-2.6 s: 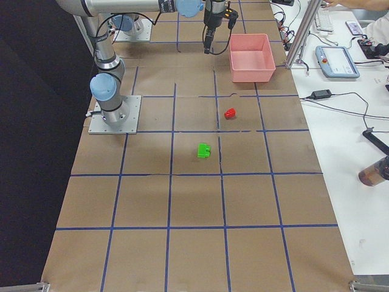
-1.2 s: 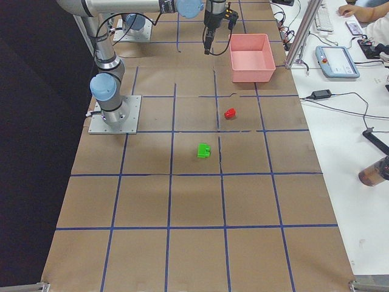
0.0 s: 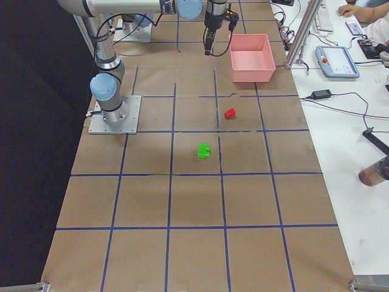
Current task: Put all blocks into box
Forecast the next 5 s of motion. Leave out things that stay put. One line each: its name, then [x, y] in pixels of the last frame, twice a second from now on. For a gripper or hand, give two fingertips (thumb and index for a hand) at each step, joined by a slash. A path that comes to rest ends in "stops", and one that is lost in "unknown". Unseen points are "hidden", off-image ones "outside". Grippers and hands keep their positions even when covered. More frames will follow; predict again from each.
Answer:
green block: [204, 150] [204, 150] [204, 150] [204, 150] [204, 150] [204, 150] [204, 150] [204, 150] [205, 150] [206, 150] [225, 123]
blue block: hidden hidden hidden hidden [230, 13] [240, 43] [244, 56] stops
left gripper: [207, 55]/[207, 52] [211, 61]/[211, 58] [214, 75]/[214, 72] [216, 111]/[218, 107] [218, 141]/[219, 136] [217, 153]/[217, 147] [214, 159]/[214, 152] [210, 159]/[210, 152] [210, 158]/[211, 151] [211, 158]/[212, 151] [231, 129]/[230, 124]
right gripper: outside outside outside outside [233, 12]/[233, 9] [243, 34]/[244, 31] [245, 33]/[245, 30] [239, 15]/[239, 12] [234, 13]/[234, 10] [229, 14]/[230, 11] [228, 13]/[229, 10]

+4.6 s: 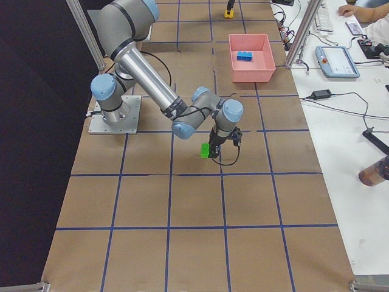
green block: [207, 150] [229, 116] [246, 89] [247, 81] [249, 73] hidden hidden hidden hidden hidden hidden
red block: hidden hidden [230, 113] [230, 113] [230, 113] [230, 113] [230, 113] [230, 113] [230, 113] [235, 106] [245, 92]
yellow block: [229, 13] [230, 13] [230, 13] hidden hidden hidden hidden [239, 50] stops
left gripper: [211, 158]/[212, 151] [236, 122]/[235, 116] [254, 92]/[252, 88] [257, 78]/[255, 73] [259, 63]/[258, 59] [261, 72]/[262, 69] [262, 99]/[267, 96] [249, 110]/[255, 108] [237, 115]/[243, 113] [236, 110]/[241, 107] [246, 95]/[251, 92]
right gripper: [228, 14]/[229, 11] [229, 13]/[229, 10] [229, 13]/[230, 10] outside outside outside [240, 30]/[241, 27] outside outside outside outside
human hand: [344, 16]/[339, 13] [344, 16]/[339, 13] [344, 16]/[339, 13] [344, 16]/[339, 13] [344, 16]/[339, 13] [346, 17]/[341, 14] [350, 18]/[344, 16] [350, 20]/[344, 18] stops

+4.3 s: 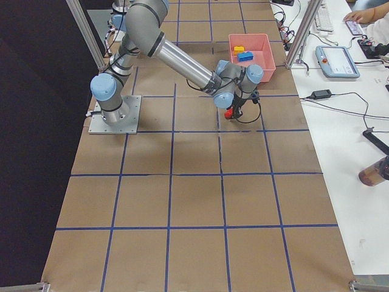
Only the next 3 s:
red block: [230, 113] [240, 99] [250, 84] [255, 72] [248, 65] [250, 62] [252, 60]
left gripper: [232, 118]/[236, 115] [242, 102]/[246, 99] [252, 86]/[256, 84] [258, 71]/[261, 69] [253, 58]/[257, 56] stops

